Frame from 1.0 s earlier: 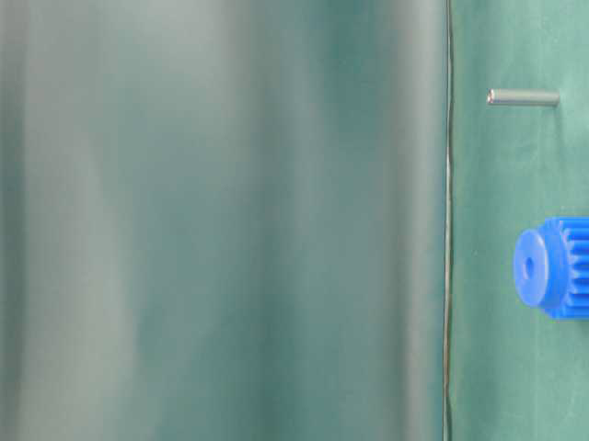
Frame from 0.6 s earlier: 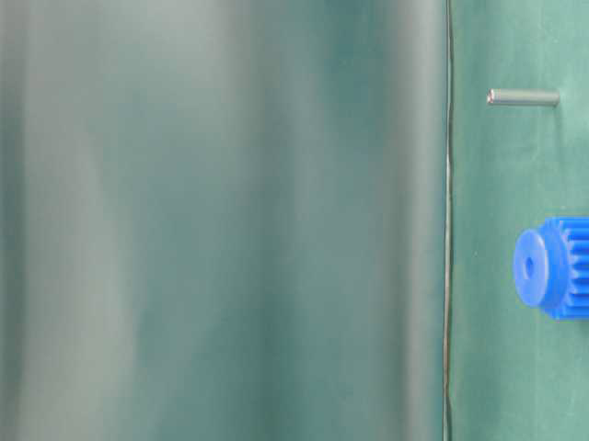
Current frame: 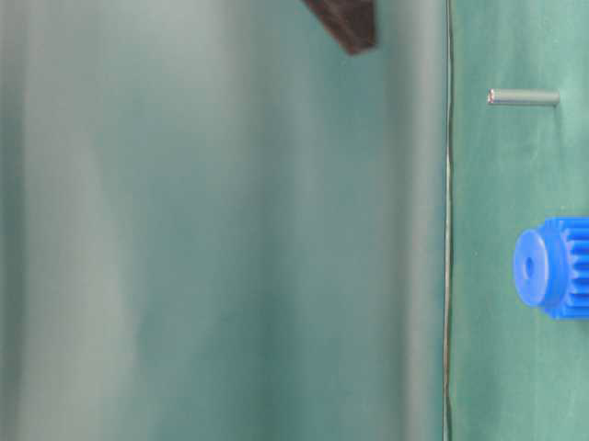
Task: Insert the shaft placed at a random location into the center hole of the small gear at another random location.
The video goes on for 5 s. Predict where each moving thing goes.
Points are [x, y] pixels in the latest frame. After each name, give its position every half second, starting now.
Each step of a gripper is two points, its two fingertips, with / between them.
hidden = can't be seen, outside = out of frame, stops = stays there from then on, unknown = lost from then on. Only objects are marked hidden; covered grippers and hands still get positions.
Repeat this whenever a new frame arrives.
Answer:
silver metal shaft: [524, 97] [524, 97] [524, 97] [523, 96] [493, 92] [453, 114] [457, 177] [461, 241] [463, 280] stops
black robot gripper: [364, 50]/[355, 44] [484, 103]/[459, 94] [503, 112]/[477, 99] [498, 109]/[488, 104] [470, 105]/[463, 101] [430, 127]/[424, 123] [431, 191]/[426, 186] [433, 255]/[427, 249] [434, 294]/[427, 289] stops

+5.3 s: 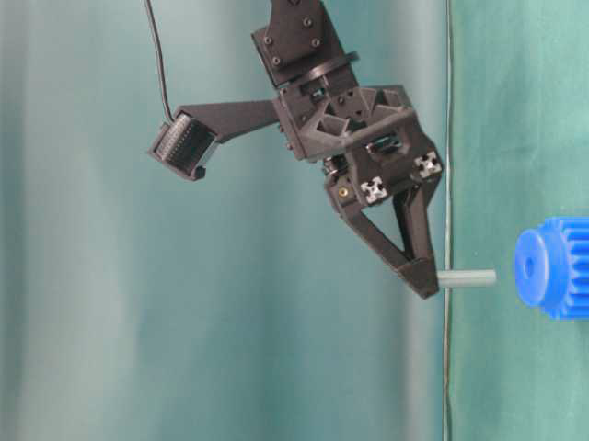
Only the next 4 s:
silver metal shaft: [459, 278] [492, 274] [493, 274] [480, 268] [492, 269] [525, 269] [548, 268] [550, 268] [553, 267]
black robot gripper: [431, 294]/[424, 289] [462, 290]/[455, 286] [465, 293]/[459, 287] [452, 287]/[446, 282] [476, 288]/[469, 282] [507, 286]/[498, 281] [515, 283]/[504, 276] [491, 277]/[476, 267] [467, 272]/[448, 259]

